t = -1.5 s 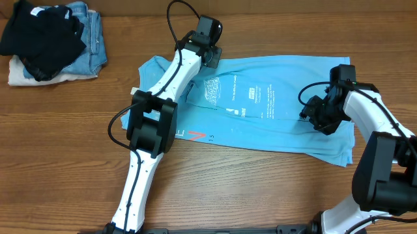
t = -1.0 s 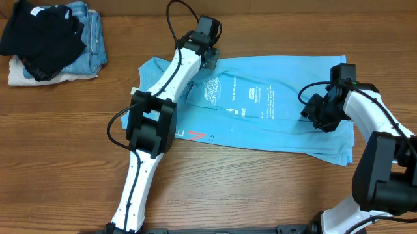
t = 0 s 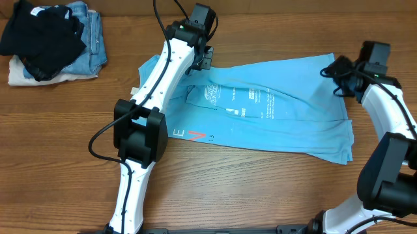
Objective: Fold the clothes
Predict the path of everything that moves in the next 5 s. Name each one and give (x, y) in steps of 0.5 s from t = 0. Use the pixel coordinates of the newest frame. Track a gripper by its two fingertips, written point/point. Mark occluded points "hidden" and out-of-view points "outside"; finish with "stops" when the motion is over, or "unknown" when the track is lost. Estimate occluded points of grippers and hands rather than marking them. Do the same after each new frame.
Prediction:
light blue t-shirt: (246, 106) (246, 106) (246, 107) (246, 107) (246, 107) (246, 107) (247, 106) (247, 109) (246, 111) (246, 113) (246, 115)
robot's left gripper: (195, 63)/(196, 63) (197, 66)/(198, 66) (197, 67)/(198, 67) (199, 68)/(199, 68) (199, 68)/(199, 68) (199, 67)/(199, 67) (193, 65)/(193, 65) (182, 75)/(182, 75) (159, 84)/(159, 84) (148, 88)/(149, 88) (146, 90)/(147, 90)
robot's right gripper: (329, 66)/(342, 78) (325, 54)/(337, 64) (330, 51)/(343, 58) (329, 52)/(341, 58) (322, 53)/(333, 58) (329, 59)/(330, 59) (349, 58)/(349, 58) (355, 68)/(355, 68) (369, 79)/(369, 79) (368, 83)/(368, 83) (364, 89)/(364, 89)

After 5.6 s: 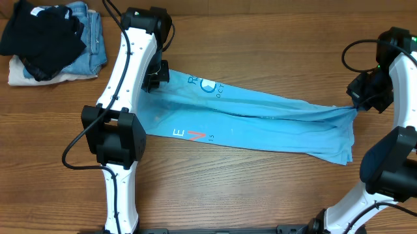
robot's left gripper: (147, 91)/(148, 91) (141, 100)/(141, 100) (130, 101)/(153, 101) (131, 97)/(163, 96) (142, 90)/(173, 88) (170, 91)/(173, 91) (173, 106)/(176, 106) (163, 105)/(166, 105) (161, 104)/(161, 104) (158, 90)/(159, 90) (180, 94)/(180, 94)
robot's right gripper: (357, 109)/(357, 109) (366, 113)/(367, 113) (360, 109)/(373, 120) (350, 99)/(370, 117) (337, 97)/(363, 118) (318, 123)/(323, 126) (322, 127)/(326, 130) (338, 147)/(338, 148) (357, 142)/(357, 142) (353, 128)/(364, 140) (324, 122)/(341, 137)

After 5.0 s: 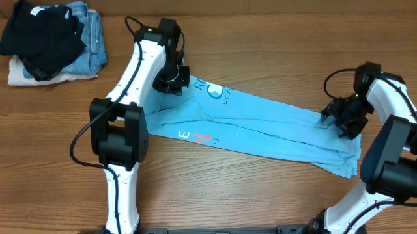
light blue t-shirt: (244, 122) (244, 122) (244, 122) (249, 124) (253, 125) (253, 125) (253, 125) stops
robot's left gripper: (180, 94)/(180, 94) (179, 94)/(180, 94) (179, 94)/(180, 94) (179, 94)/(180, 94) (177, 91)/(184, 91) (187, 94)/(187, 94) (175, 100)/(175, 100) (163, 97)/(163, 97) (127, 97)/(127, 97) (134, 84)/(134, 84) (178, 96)/(178, 96)
robot's right gripper: (324, 122)/(341, 137) (335, 121)/(346, 129) (335, 127)/(340, 130) (347, 132)/(347, 132) (348, 126)/(373, 147) (339, 110)/(359, 128) (337, 109)/(357, 128) stops

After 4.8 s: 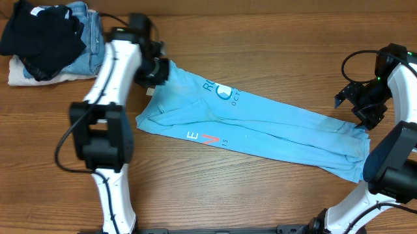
light blue t-shirt: (250, 124) (250, 124) (236, 119) (209, 110) (195, 108) (190, 109) (190, 109) (190, 109) (195, 110) (207, 111) (207, 111)
robot's left gripper: (166, 85)/(167, 85) (178, 99)/(178, 99) (172, 96)/(172, 96) (129, 91)/(129, 91) (118, 95)/(122, 92) (97, 98)/(122, 80) (101, 105)/(127, 87) (105, 104)/(131, 87) stops
robot's right gripper: (336, 108)/(356, 127) (335, 108)/(356, 127) (335, 109)/(356, 128) (333, 106)/(358, 129) (314, 108)/(336, 128) (303, 108)/(322, 124) (294, 113)/(311, 128) (281, 118)/(293, 130) (288, 131)/(289, 131) (317, 127)/(317, 127) (297, 123)/(297, 123)

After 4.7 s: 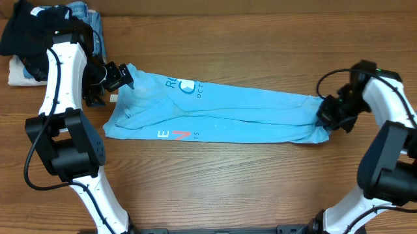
light blue t-shirt: (212, 111) (203, 110) (195, 109) (194, 109) (194, 109) (194, 110) (194, 110) (194, 110) (194, 110) (194, 110) (198, 111)
robot's right gripper: (317, 126)/(317, 126) (282, 121)/(283, 121) (253, 122)/(270, 123) (269, 108)/(292, 115) (272, 114)/(272, 114) (255, 127)/(256, 128) (262, 117)/(276, 123) (278, 114)/(304, 126) (278, 117)/(297, 132) (275, 128)/(281, 134) (281, 131)/(281, 131)

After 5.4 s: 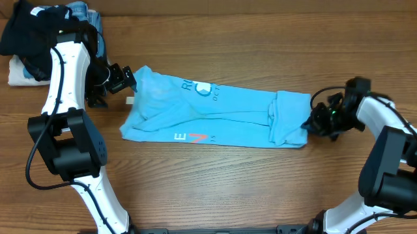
light blue t-shirt: (212, 112) (221, 112) (214, 112) (208, 112) (205, 112) stops
robot's right gripper: (304, 126)/(304, 127) (311, 120)/(312, 120) (295, 114)/(295, 114) (269, 116)/(270, 116) (248, 118)/(253, 119) (247, 108)/(261, 113) (255, 120)/(255, 120) (249, 136)/(249, 136) (242, 93)/(247, 94) (239, 100)/(242, 101) (255, 91)/(257, 92)

